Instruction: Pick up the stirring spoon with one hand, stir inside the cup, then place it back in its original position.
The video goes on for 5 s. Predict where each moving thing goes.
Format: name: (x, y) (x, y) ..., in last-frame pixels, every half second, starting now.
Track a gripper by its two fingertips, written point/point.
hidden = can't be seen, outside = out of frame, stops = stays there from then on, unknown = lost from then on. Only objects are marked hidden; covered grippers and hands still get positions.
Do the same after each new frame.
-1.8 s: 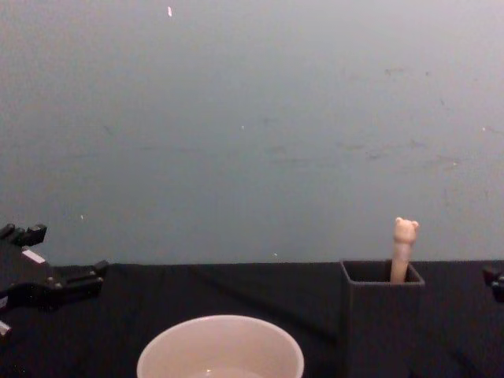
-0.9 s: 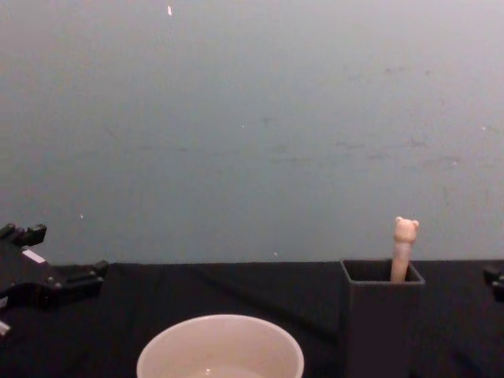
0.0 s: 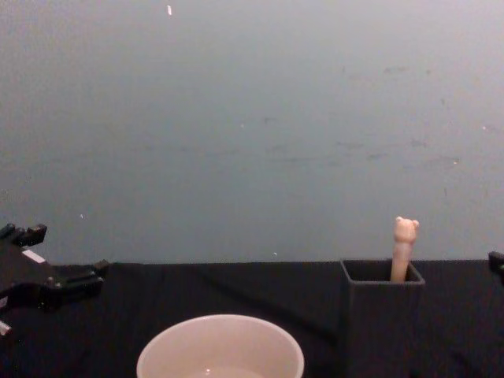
spoon with bear-shaped handle: (393, 299) (393, 299) (393, 299) (393, 299) (393, 299) (393, 299) (393, 299) (398, 298) (401, 297) (401, 288) (406, 253)
robot's right gripper: (498, 261)/outside (483, 269)/outside (428, 268)/(473, 242) (379, 253)/(426, 232) (370, 245)/(418, 227) (371, 246)/(418, 228) (375, 244)/(413, 229) (388, 239)/(403, 233) (391, 238)/(402, 234) (390, 236)/(401, 232) (397, 191)/(407, 189)

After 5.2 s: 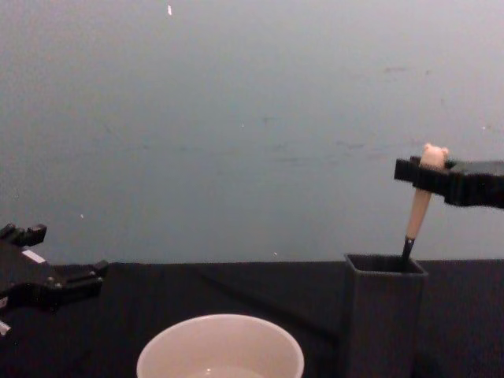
spoon with bear-shaped handle: (409, 233) (410, 169) (372, 165) (330, 168) (282, 210) (249, 262) (232, 289) (229, 285) (226, 281) (250, 299) (228, 314)
robot's right gripper: (403, 168)/(414, 165) (406, 101)/(417, 100) (375, 65)/(385, 66) (311, 89)/(321, 89) (258, 124)/(269, 124) (225, 186)/(237, 183) (199, 222)/(212, 217) (172, 231)/(185, 225) (188, 215)/(201, 210) (227, 227)/(240, 221) (199, 250)/(212, 243)

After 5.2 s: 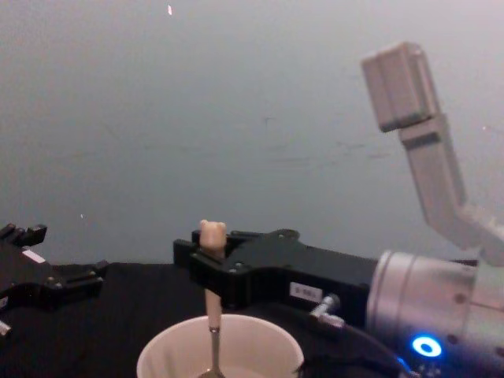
spoon with bear-shaped handle: (213, 320) (217, 309) (243, 312) (232, 336) (203, 331) (215, 301) (255, 305) (239, 325) (207, 321) (232, 315) (256, 309)
robot's right gripper: (183, 249)/(196, 242) (188, 238)/(202, 232) (223, 243)/(236, 237) (202, 272)/(214, 264) (159, 269)/(173, 261) (186, 234)/(199, 229) (237, 235)/(248, 229) (212, 258)/(225, 251) (170, 246)/(184, 239) (209, 239)/(222, 234) (230, 239)/(243, 233)

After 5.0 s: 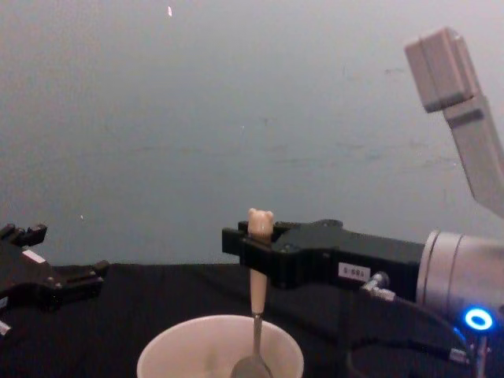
spoon with bear-shaped handle: (256, 309) (275, 243) (317, 165) (381, 156) (398, 176) (389, 211) (386, 243) (385, 265) (388, 273) (390, 281) (392, 289)
robot's right gripper: (230, 239)/(243, 233) (254, 173)/(266, 171) (311, 93)/(323, 96) (386, 68)/(396, 72) (389, 105)/(400, 107) (368, 144)/(379, 144) (368, 178)/(379, 178) (374, 198)/(385, 198) (379, 209)/(390, 209) (379, 211)/(390, 212) (371, 210)/(394, 211)

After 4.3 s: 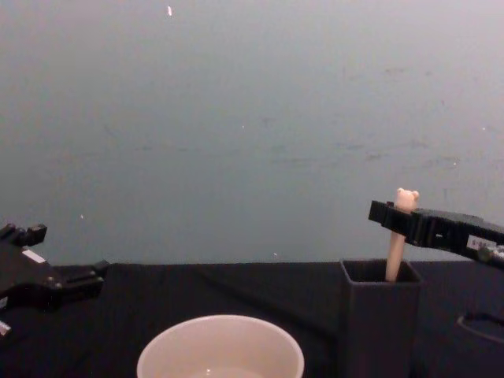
spoon with bear-shaped handle: (390, 278) (391, 286) (392, 294) (393, 299) stops
robot's right gripper: (379, 211)/(390, 212) (376, 211)/(391, 211) (363, 210)/(400, 210) (357, 207)/(408, 209) (424, 104)/(483, 112) (473, 200)/outside (478, 268)/outside (478, 265)/outside stops

